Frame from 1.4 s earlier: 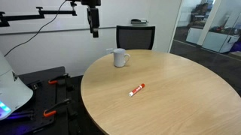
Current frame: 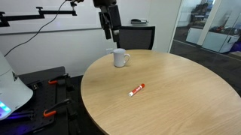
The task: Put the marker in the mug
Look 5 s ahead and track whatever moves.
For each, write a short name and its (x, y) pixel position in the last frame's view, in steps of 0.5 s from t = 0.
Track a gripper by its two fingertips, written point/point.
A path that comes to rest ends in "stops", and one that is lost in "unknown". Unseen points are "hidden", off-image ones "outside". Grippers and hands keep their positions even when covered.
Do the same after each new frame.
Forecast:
red marker: (137, 90) (137, 90) (137, 90) (137, 90) (137, 90) (137, 90) (137, 90) (137, 90) (137, 90) (137, 90) (139, 84)
gripper: (117, 41)/(109, 39) (129, 55)/(116, 50) (137, 69)/(122, 64) (134, 83)/(121, 76) (134, 85)/(121, 78) (134, 84)/(122, 77) (136, 87)/(123, 80) (143, 91)/(129, 84) (144, 91)/(133, 86) (141, 90)/(138, 88) (141, 86)/(139, 85)

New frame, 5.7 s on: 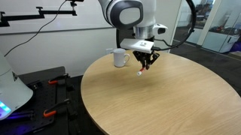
red marker: (143, 69) (143, 60) (143, 57) (143, 51) (144, 44) (145, 40) (143, 39) (140, 38) (136, 36) (130, 34) (124, 33)
gripper: (148, 69)/(145, 68) (146, 58)/(143, 57) (146, 59)/(143, 58) (147, 51)/(144, 51) (148, 43)/(145, 43) (148, 36)/(145, 36) (145, 36)/(142, 36) (142, 36)/(140, 36) (138, 32)/(136, 33) (131, 28)/(129, 28) (125, 28)/(122, 28)

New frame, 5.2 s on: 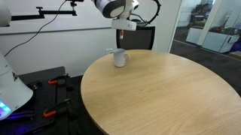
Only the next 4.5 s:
red marker: (122, 32) (119, 35) (119, 38) (119, 40) (118, 42) (119, 48) (119, 54) (120, 57) stops
gripper: (124, 30)/(121, 30) (121, 34)/(119, 33) (121, 35)/(119, 35) (121, 37)/(118, 37) (120, 39)/(118, 39) (121, 41)/(115, 40) (124, 38)/(112, 37) (123, 31)/(111, 30) (124, 26)/(112, 26) (123, 24)/(111, 24)

